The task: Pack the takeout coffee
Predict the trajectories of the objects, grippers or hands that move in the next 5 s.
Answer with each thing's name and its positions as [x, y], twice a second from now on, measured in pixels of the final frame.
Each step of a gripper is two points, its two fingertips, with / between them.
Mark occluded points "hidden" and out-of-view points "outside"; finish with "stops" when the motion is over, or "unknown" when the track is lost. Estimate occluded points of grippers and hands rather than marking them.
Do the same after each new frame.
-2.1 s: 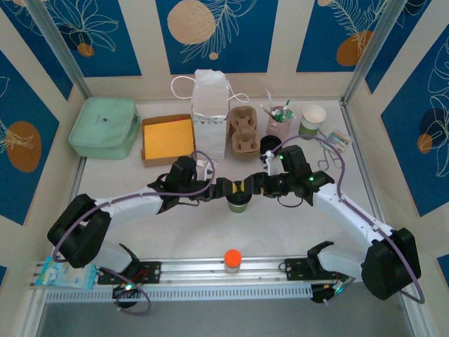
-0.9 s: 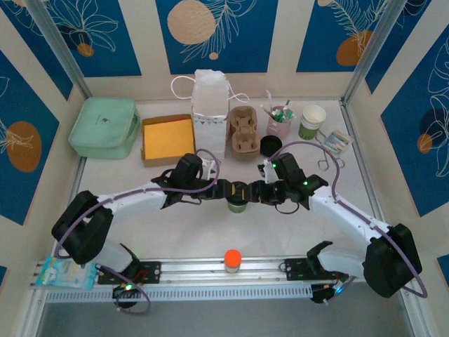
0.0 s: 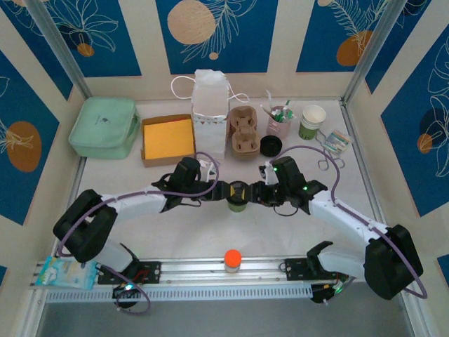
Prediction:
green coffee cup with black lid: [238, 196] [246, 191] [264, 185] [281, 182] [293, 180] [293, 180] [293, 180] [293, 180] [293, 180] [297, 180] [304, 180]
robot's left gripper: [226, 194]/[233, 193] [234, 187]/[240, 187] [253, 180]/[259, 180] [273, 176]/[279, 176] [281, 174]/[290, 174] [277, 170]/[290, 171] [272, 163]/[286, 164] [247, 154]/[262, 156] [196, 164]/[212, 164] [194, 167]/[210, 167] [195, 168]/[210, 167]
robot's right gripper: [244, 197]/[251, 199] [254, 190]/[259, 192] [272, 184]/[277, 187] [293, 181]/[298, 185] [302, 181]/[307, 186] [301, 181]/[307, 187] [301, 172]/[310, 180] [278, 172]/[291, 175] [258, 178]/[271, 178] [264, 177]/[277, 177] [276, 179]/[288, 180]

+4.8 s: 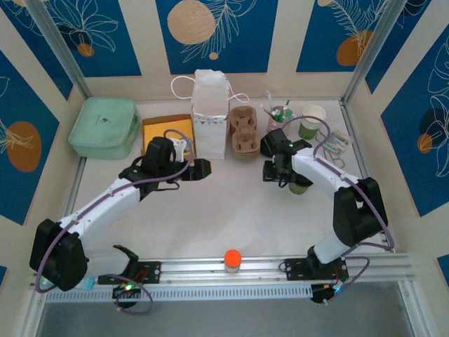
green coffee cup with black lid: [300, 180] [310, 180] stops
robot's left gripper: [195, 168]/[210, 167] [194, 169]/[210, 168] [167, 164]/[182, 161] [161, 171]/[175, 166] stops
robot's right gripper: [270, 178]/[283, 178] [280, 178]/[292, 180] [265, 159]/[275, 161] [255, 146]/[264, 150] [256, 146]/[259, 148] [257, 146]/[258, 146] [256, 145]/[259, 146] [256, 146]/[261, 148] [256, 145]/[258, 146] [257, 143]/[257, 143] [259, 137]/[259, 137]

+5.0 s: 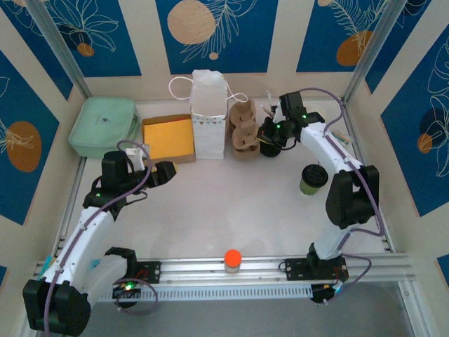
brown pulp cup carrier: [244, 126] [246, 134] [245, 134] [248, 134] [248, 134] [248, 134] [248, 134] [248, 134] [251, 135] [257, 141] [263, 144]
robot's left gripper: [162, 172]/[175, 167] [162, 172]/[175, 167] [162, 172]/[175, 167] [162, 172]/[175, 167] [161, 171]/[175, 166] [161, 171]/[174, 166] [161, 172]/[174, 167] [161, 171]/[174, 167] [160, 169]/[173, 164] [155, 157]/[170, 153] [153, 122]/[170, 118]
robot's right gripper: [259, 137]/[260, 137] [263, 151]/[264, 151] [258, 145]/[264, 147] [253, 132]/[263, 133] [246, 135]/[260, 134] [243, 134]/[254, 132] [245, 135]/[256, 133] [247, 135]/[255, 134] [250, 136]/[256, 135] [255, 144]/[262, 143] [261, 146]/[268, 145]

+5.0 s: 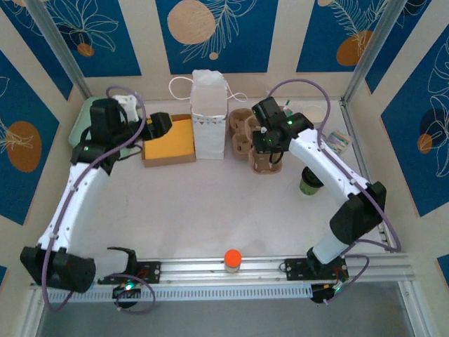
brown pulp cup carrier: [263, 144] [266, 146] [267, 148] [269, 149] [270, 150] [270, 151] [271, 151] [273, 151] [276, 150] [281, 150] [283, 147]
white paper bag with handles: [209, 115] [209, 115] [209, 115] [209, 115] [209, 115] [209, 115] [209, 115] [205, 121] [208, 147] [209, 158] [214, 159]
robot's left gripper: [152, 123]/[170, 119] [170, 70]/[189, 70] [183, 81]/[201, 83] [196, 90]/[202, 91] [187, 86]/[201, 89] [186, 87]/[197, 89] [190, 92]/[193, 92] [193, 97]/[193, 97] [191, 116]/[192, 116] [194, 138]/[194, 138] [200, 136]/[201, 135]
robot's right gripper: [261, 146]/[268, 146] [264, 148]/[270, 147] [266, 147]/[273, 147] [268, 149]/[274, 149] [269, 152]/[275, 152] [269, 152]/[275, 152] [269, 152]/[275, 152] [271, 152]/[277, 152] [275, 152]/[281, 151] [281, 152]/[287, 152] [281, 147]/[287, 147]

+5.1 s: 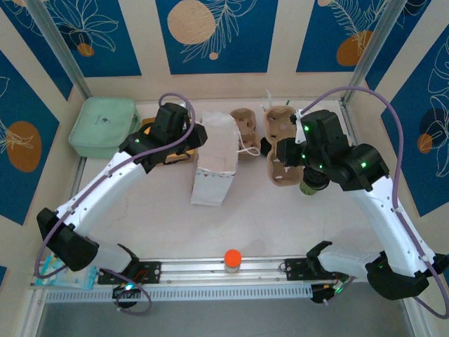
brown pulp cup carrier: [283, 146] [279, 144] [274, 138] [255, 128] [236, 124] [223, 121] [213, 131] [213, 134] [213, 136] [215, 140] [216, 144]
white paper bag with handles: [215, 159] [206, 159] [206, 159] [206, 159] [208, 159] [217, 165] stops
robot's left gripper: [198, 136]/[204, 134] [179, 128]/[204, 125] [152, 163]/[162, 161] [164, 191]/[170, 189] [184, 189]/[188, 187] [196, 199]/[201, 197] [155, 175]/[164, 169] [158, 108]/[173, 103] [172, 126]/[186, 124] [183, 134]/[187, 134] [184, 136]/[184, 136]
robot's right gripper: [281, 147]/[287, 146] [276, 145]/[282, 144] [271, 139]/[277, 138] [252, 130]/[258, 130] [234, 126]/[240, 125] [221, 124]/[226, 123] [212, 132]/[217, 130] [213, 134]/[218, 133] [214, 138]/[218, 136] [214, 140]/[218, 138] [215, 145]/[219, 143]

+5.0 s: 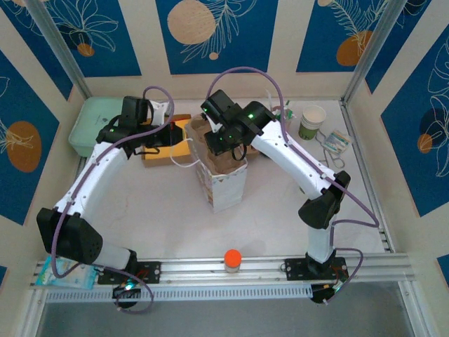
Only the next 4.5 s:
brown pulp cup carrier: [216, 144] [217, 147] [219, 150] [220, 153] [218, 158] [219, 160] [219, 163] [219, 166] [220, 169] [220, 173]
robot's left gripper: [184, 136]/[184, 136] [184, 136]/[184, 136] [183, 135]/[184, 135] [181, 136]/[191, 135] [188, 148]/[192, 148] stops
robot's right gripper: [215, 145]/[219, 143] [217, 148]/[221, 146] [217, 151]/[221, 149] [218, 154]/[222, 152] [216, 160]/[220, 158] [214, 161]/[218, 159] [214, 163]/[218, 161] [215, 164]/[218, 162] [214, 166]/[218, 163] [216, 173]/[220, 170]

